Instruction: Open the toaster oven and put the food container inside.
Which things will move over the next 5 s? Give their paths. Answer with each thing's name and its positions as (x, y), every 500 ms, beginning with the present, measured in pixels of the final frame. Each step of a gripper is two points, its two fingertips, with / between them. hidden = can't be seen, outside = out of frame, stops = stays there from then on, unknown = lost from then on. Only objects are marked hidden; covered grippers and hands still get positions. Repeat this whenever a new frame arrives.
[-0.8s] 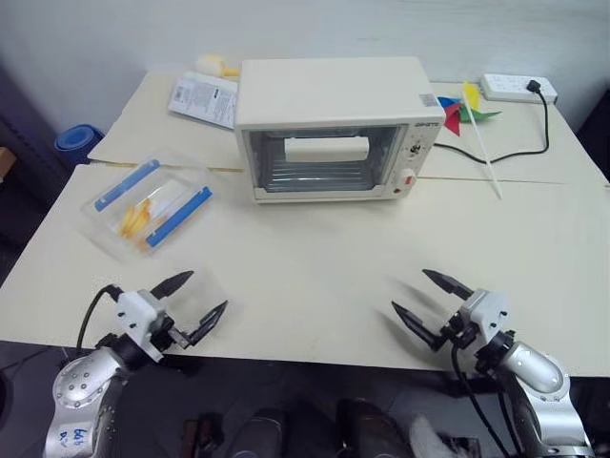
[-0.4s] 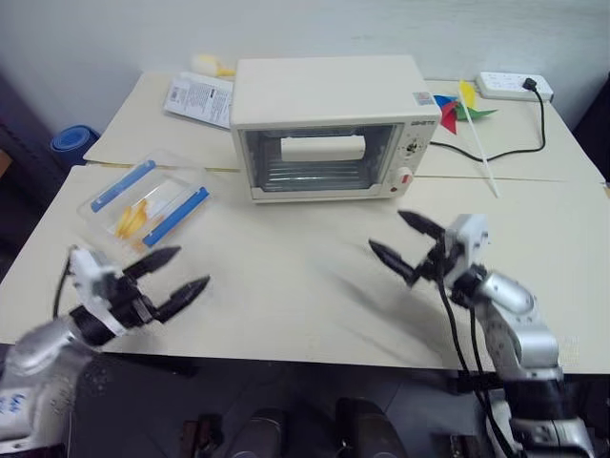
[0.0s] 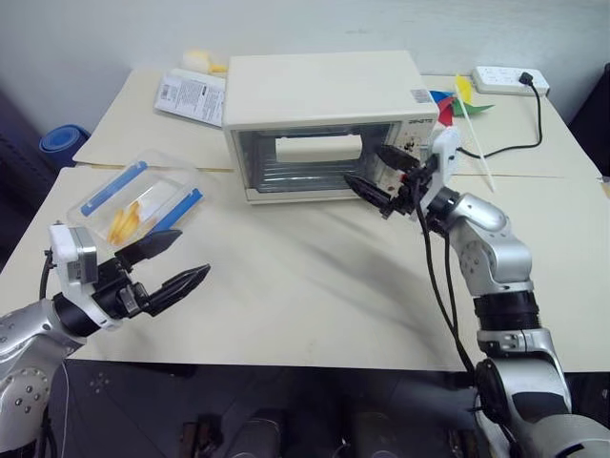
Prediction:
clear food container with blue clips: (137, 207) (138, 206) (139, 205) (142, 204) (153, 202) (146, 204) (137, 206) (123, 224) (224, 214) (283, 212) (303, 212)
glass toaster oven door with white handle: (315, 160) (317, 186) (319, 211) (319, 231) (327, 232) (322, 233) (315, 233) stops
left gripper: (182, 231)/(211, 266) (211, 230)/(229, 253) (240, 229)/(247, 241) (231, 252)/(233, 255) (101, 285)/(105, 288) (78, 247)/(83, 252) (106, 222)/(109, 229) (78, 234)/(84, 247) (167, 213)/(167, 234) (233, 201)/(232, 213) (230, 235)/(233, 243)
right gripper: (375, 148)/(343, 176) (378, 188)/(352, 220) (382, 227)/(360, 265) (399, 252)/(377, 292) (380, 218)/(358, 264) (367, 207)/(347, 256) (363, 211)/(345, 259) (369, 215)/(351, 262) (380, 224)/(361, 269) (388, 229)/(365, 274) (358, 264)/(346, 290)

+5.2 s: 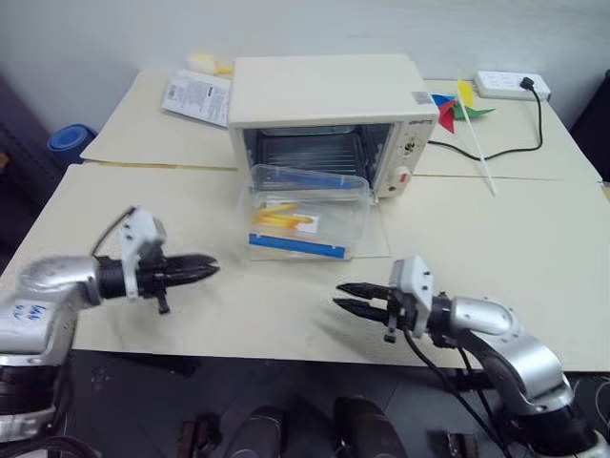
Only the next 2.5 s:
clear food container with blue clips: (305, 212) (298, 179) (299, 162) stops
glass toaster oven door with white handle: (319, 232) (306, 231) (306, 231) (301, 214) (299, 174) (301, 158)
left gripper: (215, 259)/(220, 268) (263, 209)/(265, 213) (254, 188)/(257, 192) (196, 237)/(211, 257) (183, 234)/(205, 261) (169, 253)/(195, 283)
right gripper: (335, 286)/(333, 300) (324, 224)/(324, 227) (331, 189)/(330, 192) (381, 213)/(379, 218) (384, 185)/(377, 192) (383, 216)/(377, 230)

